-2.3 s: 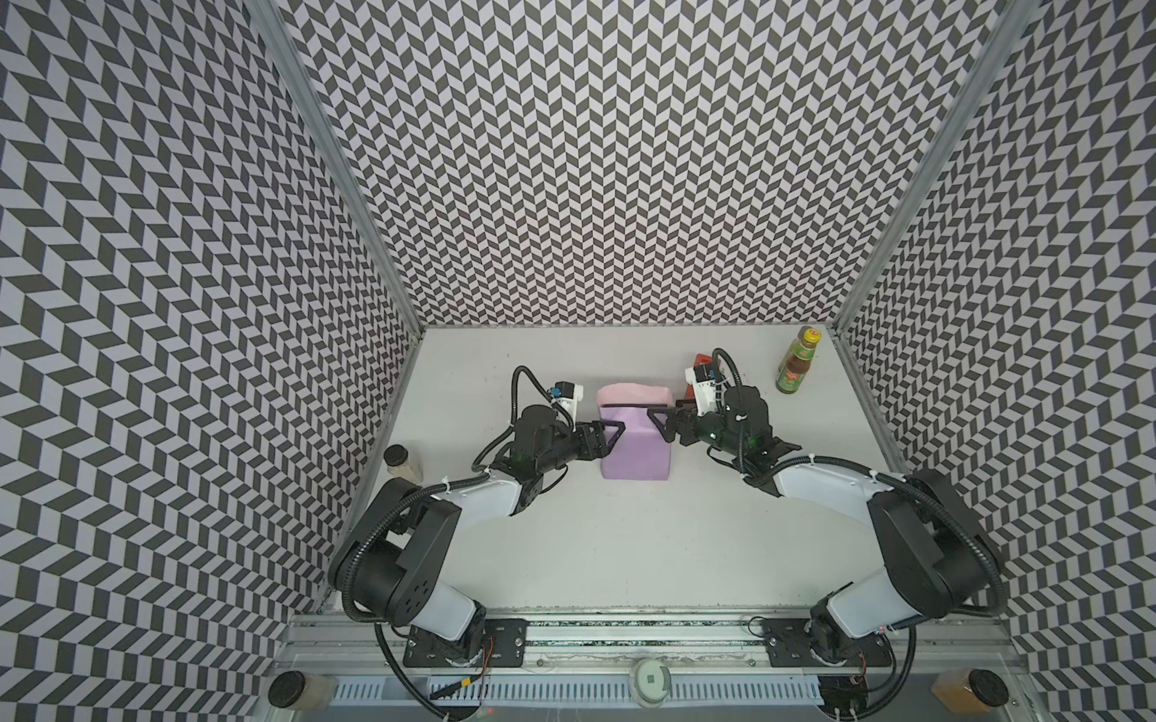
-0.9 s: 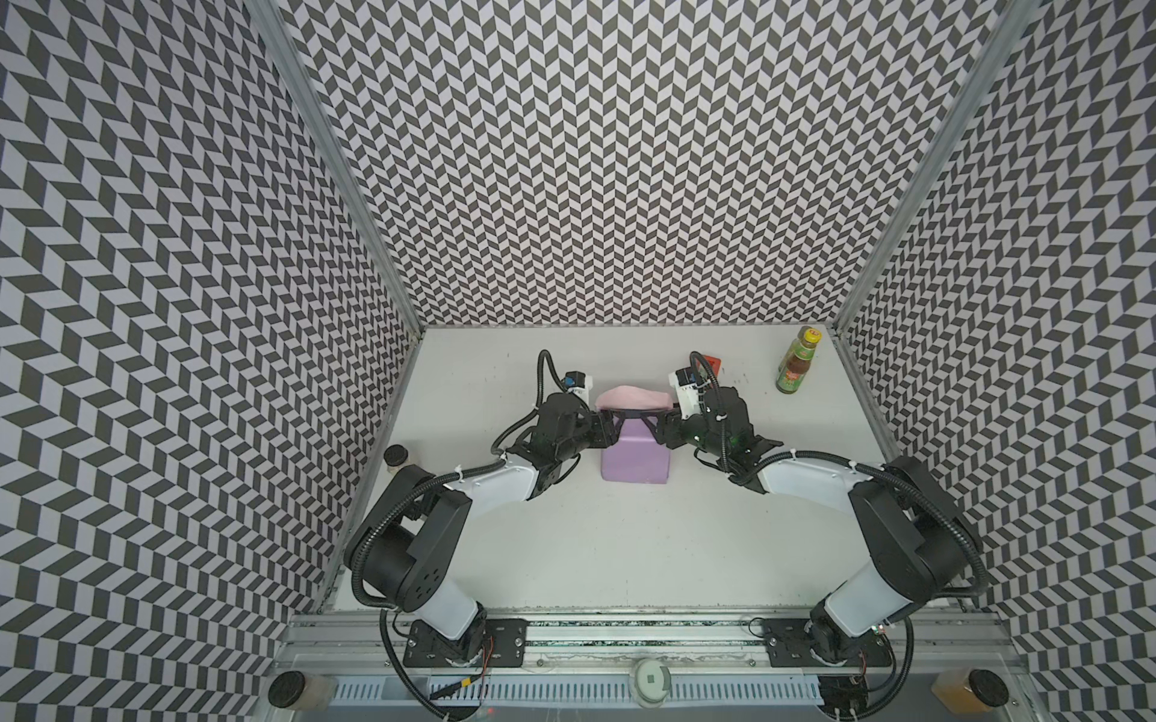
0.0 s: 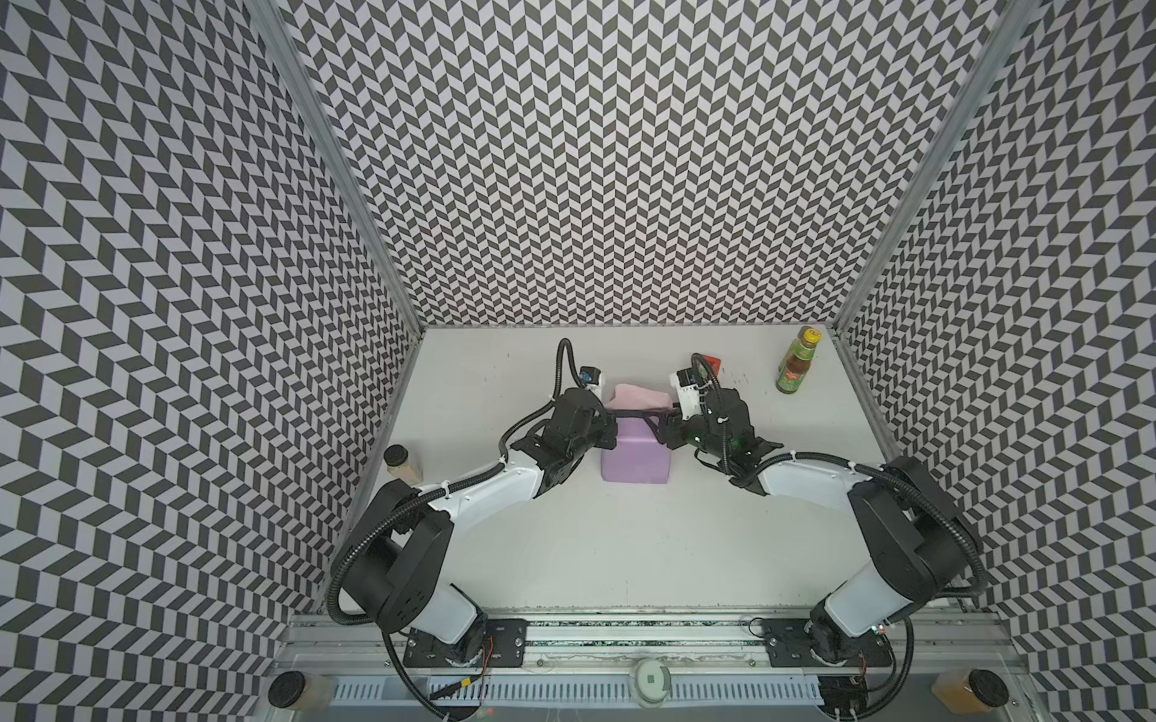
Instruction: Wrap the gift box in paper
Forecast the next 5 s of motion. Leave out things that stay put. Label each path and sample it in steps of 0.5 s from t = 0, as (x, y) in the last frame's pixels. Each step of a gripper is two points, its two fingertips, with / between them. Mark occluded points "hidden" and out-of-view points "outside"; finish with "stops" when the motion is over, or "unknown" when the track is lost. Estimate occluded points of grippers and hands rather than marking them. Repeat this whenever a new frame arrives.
robot's left gripper: (607, 411)/(613, 412) (610, 411)/(611, 411) (609, 411)/(610, 411) (609, 411)/(610, 411) (609, 412)/(610, 412) (609, 412)/(610, 412) (609, 412)/(613, 412) (607, 399)/(631, 404) (576, 400)/(592, 397) (603, 421)/(617, 419) (605, 421)/(620, 419)
robot's right gripper: (644, 414)/(663, 407) (649, 414)/(676, 405) (661, 413)/(668, 410) (655, 414)/(677, 407) (684, 396)/(701, 391) (661, 414)/(673, 410) stops

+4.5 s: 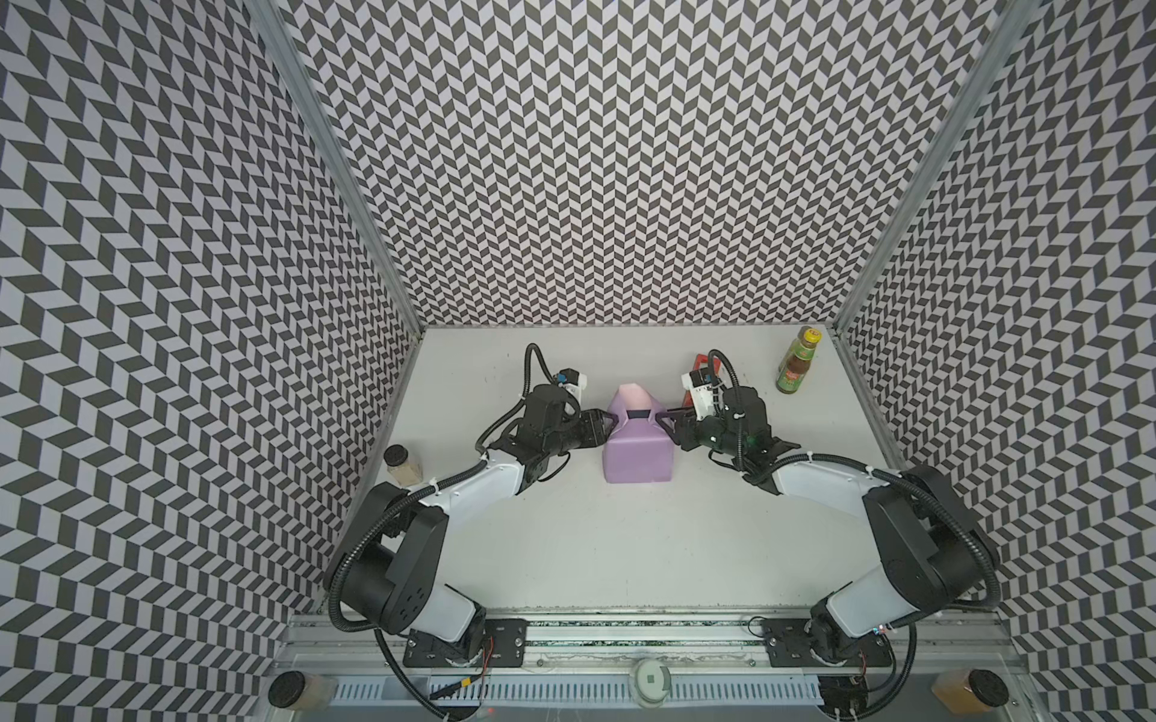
robot's right gripper: (655, 418)/(666, 414) (655, 417)/(666, 413) (653, 405)/(666, 402) (650, 408)/(661, 405) (651, 409)/(661, 406) (651, 409)/(661, 406) (648, 408)/(660, 402) (636, 406)/(642, 397) (639, 407)/(640, 406) stops

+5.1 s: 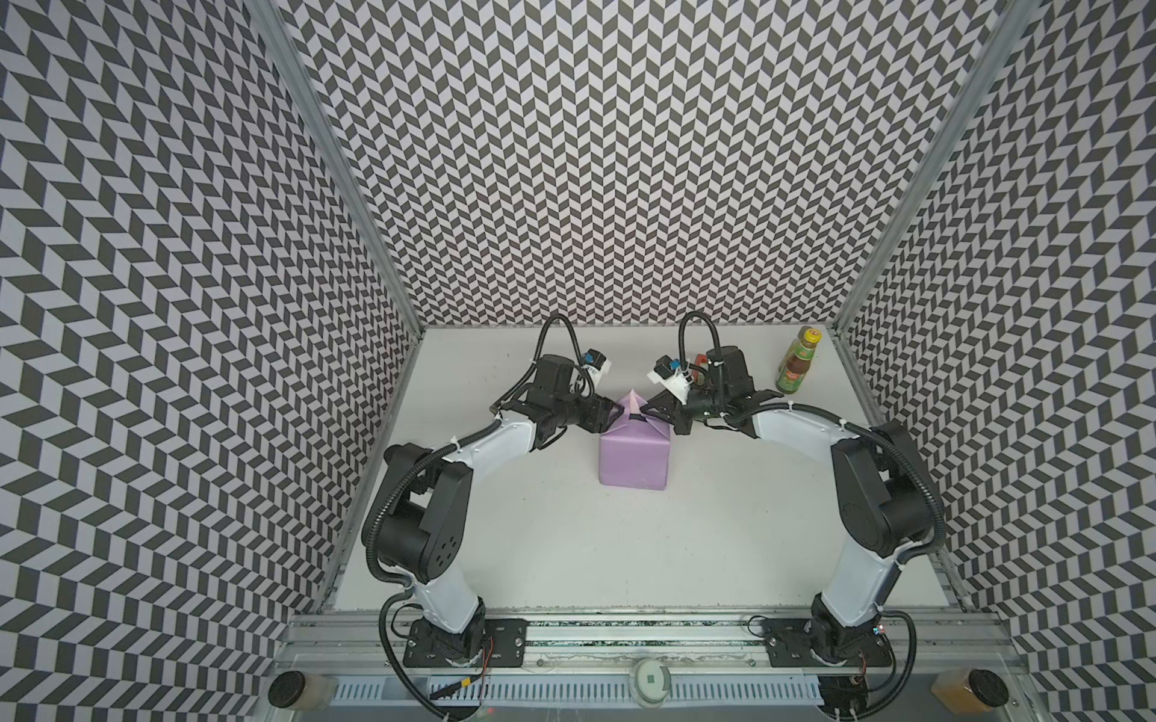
robot's left gripper: (601, 400)/(621, 409) (601, 406)/(620, 415) (602, 405)/(620, 417) (600, 402)/(613, 419) (610, 402)/(618, 420) (620, 420)/(620, 422) (617, 424)/(617, 425) (615, 426)/(615, 427) (615, 429)/(615, 430) (615, 428)/(615, 429) (611, 421)/(614, 443)

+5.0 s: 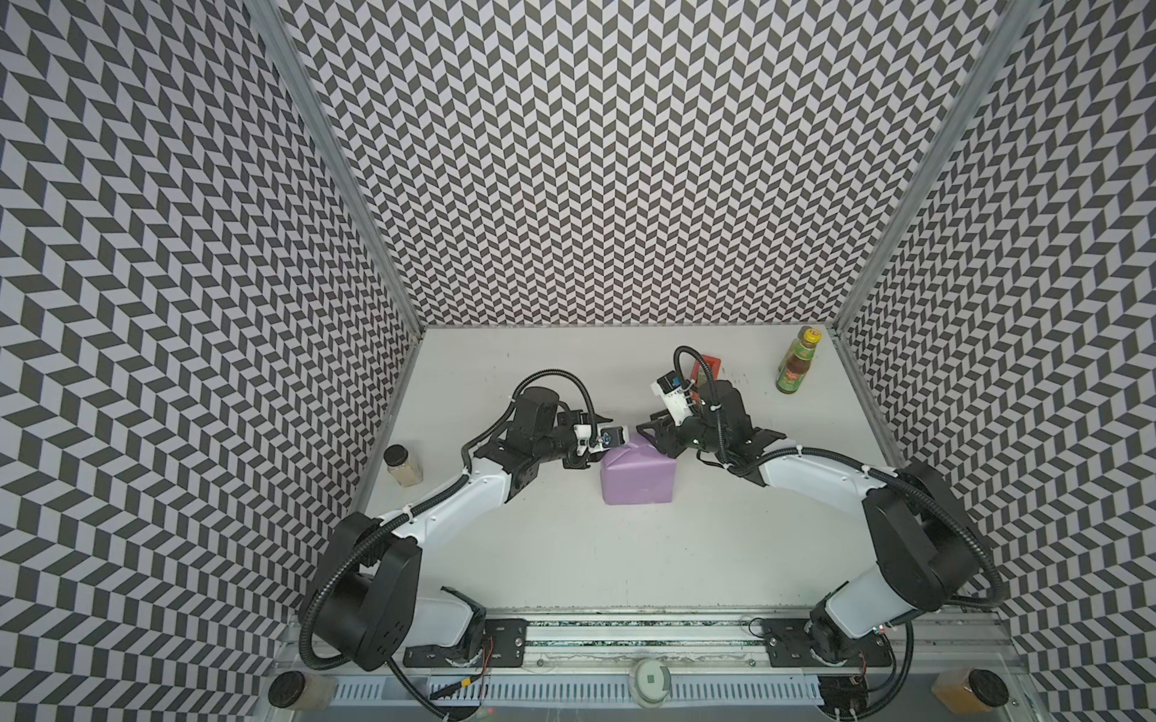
robot's left gripper: (611, 421)/(614, 443) (590, 414)/(614, 430) (605, 444)/(633, 438) (606, 461)/(631, 456) stops
robot's right gripper: (637, 429)/(650, 419) (640, 436)/(653, 426) (641, 438)/(654, 428) (639, 436)/(656, 423) (646, 452)/(670, 437) (673, 433)/(697, 425) (703, 389)/(715, 394) (696, 389)/(703, 392) (697, 389)/(698, 389) (698, 386)/(698, 387) (692, 410)/(693, 411)

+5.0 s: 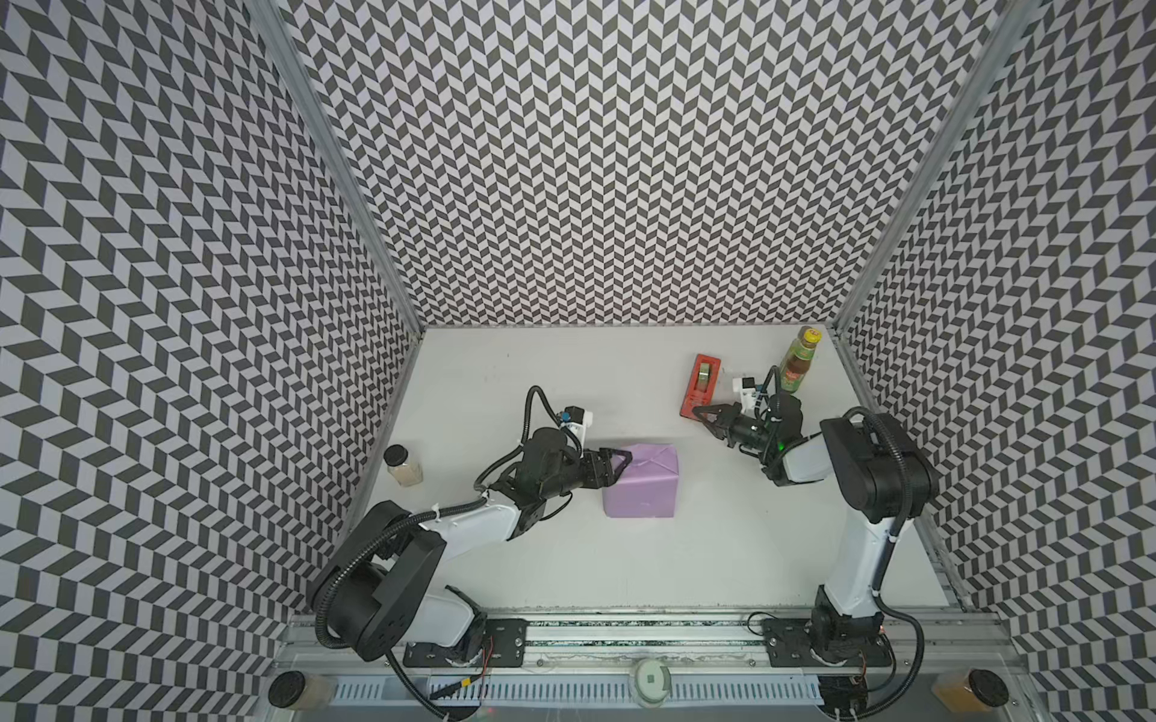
robot's right gripper: (692, 410)/(693, 411) (694, 412)/(694, 413) (698, 423)/(699, 423) (701, 433)/(703, 434) (658, 440)/(659, 440) (638, 460)/(639, 459) (638, 459)/(639, 458) (640, 458)/(641, 457) (641, 462)/(645, 456) (641, 463)/(651, 452) (635, 456)/(644, 447)

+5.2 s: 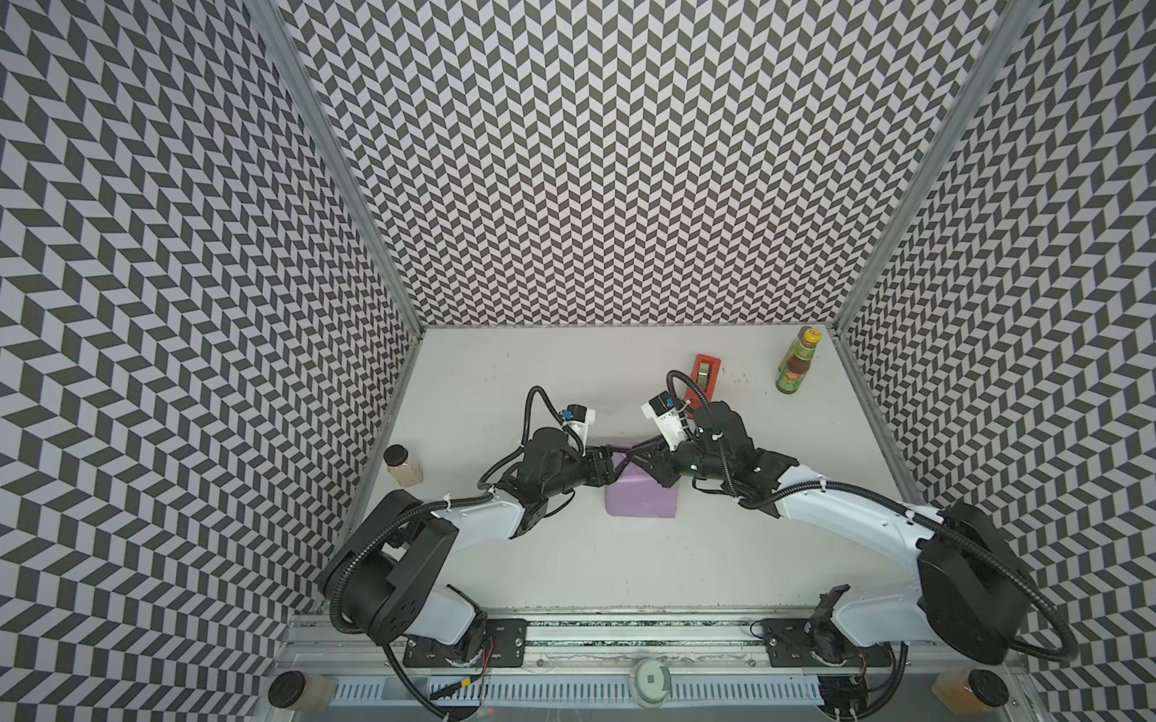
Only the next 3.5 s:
gift box in purple paper: (641, 478) (641, 478) (641, 478) (641, 478) (639, 460) (629, 421) stops
robot's left gripper: (613, 454)/(632, 455) (613, 454)/(632, 455) (612, 454)/(633, 455) (607, 430)/(636, 431) (568, 415)/(598, 416) (531, 403)/(569, 401) (447, 415)/(493, 405) (465, 416)/(509, 415)
robot's right gripper: (628, 454)/(634, 449) (641, 453)/(646, 451) (638, 464)/(643, 461) (670, 474)/(692, 461) (650, 448)/(674, 439) (709, 391)/(744, 391) (764, 419)/(813, 427) (764, 418)/(812, 422)

